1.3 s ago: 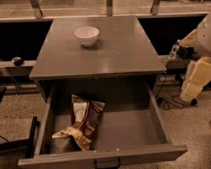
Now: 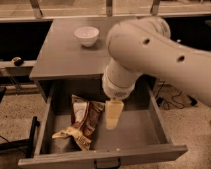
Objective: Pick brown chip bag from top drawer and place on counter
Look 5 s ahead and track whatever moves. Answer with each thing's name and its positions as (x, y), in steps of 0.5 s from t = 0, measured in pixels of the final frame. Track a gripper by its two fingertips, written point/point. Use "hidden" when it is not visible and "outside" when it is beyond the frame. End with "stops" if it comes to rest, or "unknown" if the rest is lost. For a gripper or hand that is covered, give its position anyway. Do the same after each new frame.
brown chip bag: (82, 121) (82, 121) (82, 121) (82, 121) (82, 121) (81, 123) (80, 127) (76, 127) (80, 116) (90, 103) (98, 88)
robot gripper: (109, 90)/(111, 128) (108, 91)/(111, 129) (96, 95)/(112, 132) (84, 99)/(114, 134) (83, 102)/(113, 135) (79, 118)/(101, 137) (78, 127)/(91, 136) (74, 127)/(81, 131) (78, 113)/(84, 118) (89, 98)/(96, 103) (98, 81)/(105, 86)

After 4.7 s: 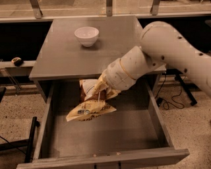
brown chip bag: (93, 99) (101, 83) (108, 66) (115, 51) (124, 49) (127, 51) (128, 53) (134, 55) (149, 57) stops
robot gripper: (93, 93)/(100, 98) (100, 75)/(107, 80) (107, 56)/(114, 63) (112, 41)/(119, 48) (121, 42)/(127, 47) (124, 45)/(130, 50) (120, 42)/(133, 52) (118, 36)/(142, 55) (124, 24)/(159, 57) (128, 26)/(161, 61) (136, 23)/(167, 62)

